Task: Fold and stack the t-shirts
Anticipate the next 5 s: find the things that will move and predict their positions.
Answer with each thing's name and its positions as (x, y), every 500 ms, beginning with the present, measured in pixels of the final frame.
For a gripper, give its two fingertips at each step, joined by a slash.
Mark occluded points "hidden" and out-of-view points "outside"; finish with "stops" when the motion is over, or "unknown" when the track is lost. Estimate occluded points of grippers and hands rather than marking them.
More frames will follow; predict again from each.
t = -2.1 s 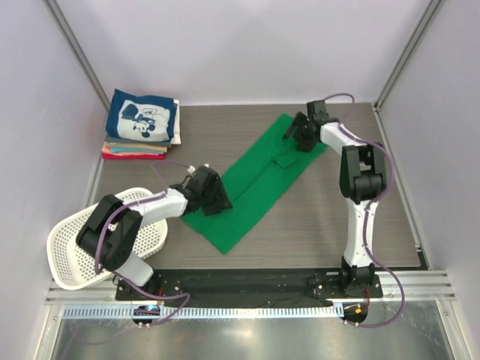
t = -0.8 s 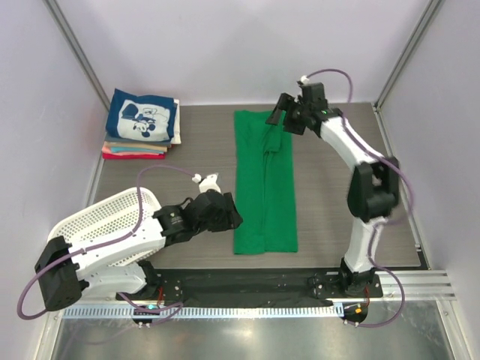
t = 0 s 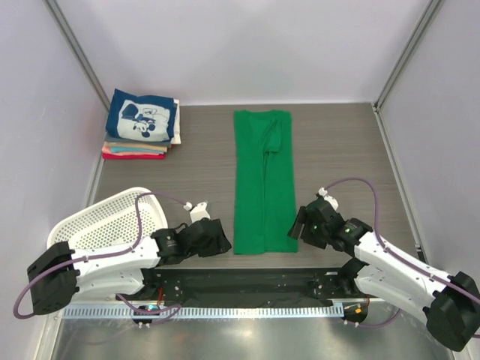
green t-shirt: (265, 182) (265, 182) (266, 183) (266, 177) (266, 162) (267, 157) stops
robot's left gripper: (218, 247)/(230, 245) (223, 250)/(234, 247) (235, 252)/(239, 251) (247, 239)/(247, 239) (237, 182)/(237, 182) (240, 161)/(240, 161) (236, 160)/(236, 160) (228, 134)/(241, 130) (226, 189)/(239, 186) (232, 198)/(243, 194) (237, 196)/(244, 194)
robot's right gripper: (289, 234)/(305, 240) (290, 243)/(296, 245) (292, 245)/(292, 245) (295, 231)/(295, 231) (298, 179)/(298, 179) (297, 161)/(297, 161) (292, 155)/(292, 155) (291, 129)/(302, 135) (293, 190)/(303, 196) (290, 190)/(298, 194) (291, 190)/(297, 193)

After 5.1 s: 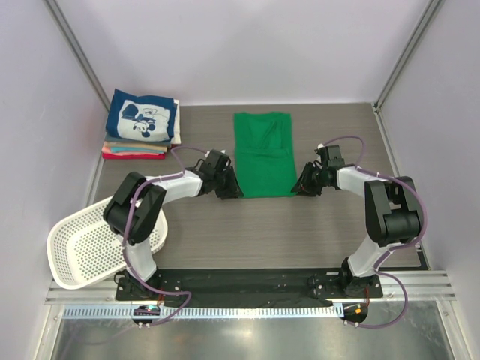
green t-shirt: (265, 156) (265, 156) (265, 180) (265, 187) (265, 186) (265, 182) (264, 177) (263, 176) (263, 175) (267, 177) (270, 178)
robot's left gripper: (238, 196)/(243, 195) (242, 196)/(242, 196) (252, 218)/(252, 218) (242, 218)/(242, 218) (231, 186)/(231, 186) (229, 168)/(229, 168) (227, 164)/(228, 163) (217, 156)/(226, 152) (251, 179)/(259, 177) (247, 204)/(254, 202) (220, 172)/(236, 167)
robot's right gripper: (292, 191)/(296, 193) (294, 193)/(295, 193) (304, 201)/(304, 201) (311, 201)/(311, 201) (302, 173)/(302, 173) (294, 154)/(294, 154) (285, 145)/(288, 147) (284, 140)/(299, 148) (268, 173)/(278, 179) (277, 181)/(287, 188) (283, 157)/(298, 164)

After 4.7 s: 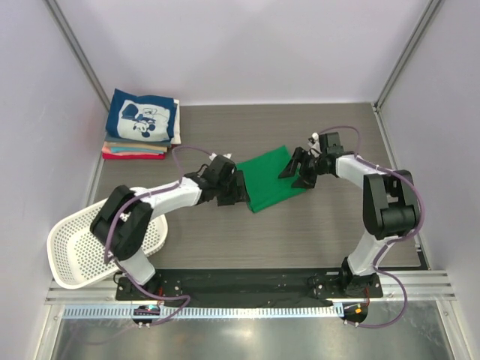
green t-shirt: (270, 178) (270, 178) (270, 178) (266, 175) (234, 155) (196, 134) (172, 104) (161, 105) (150, 104) (146, 105) (145, 104)
robot's left gripper: (235, 202)/(249, 199) (221, 173)/(235, 167) (232, 174)/(241, 168) (241, 170)/(241, 170) (219, 131)/(219, 131) (190, 109)/(190, 109) (163, 78)/(163, 78) (151, 81)/(151, 81) (135, 79)/(136, 79) (123, 78)/(124, 78) (118, 80)/(119, 80)
robot's right gripper: (280, 177)/(292, 185) (275, 172)/(290, 176) (274, 191)/(289, 194) (277, 200)/(291, 203) (277, 219)/(290, 222) (275, 221)/(287, 225) stops

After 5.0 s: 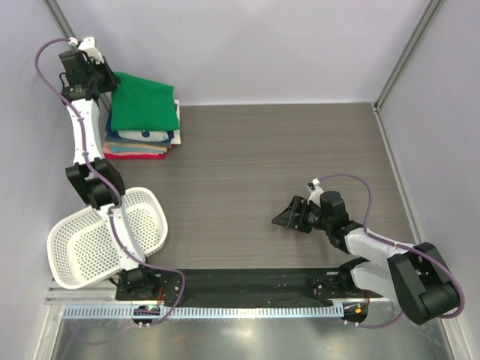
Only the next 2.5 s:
white perforated basket: (107, 238) (107, 238) (107, 238) (107, 238) (107, 238) (115, 227)
robot's left gripper: (119, 79)/(119, 79) (88, 90)/(113, 83) (104, 93)/(132, 85) (124, 188)/(148, 174) (123, 216)/(142, 201) (130, 196)/(152, 187)

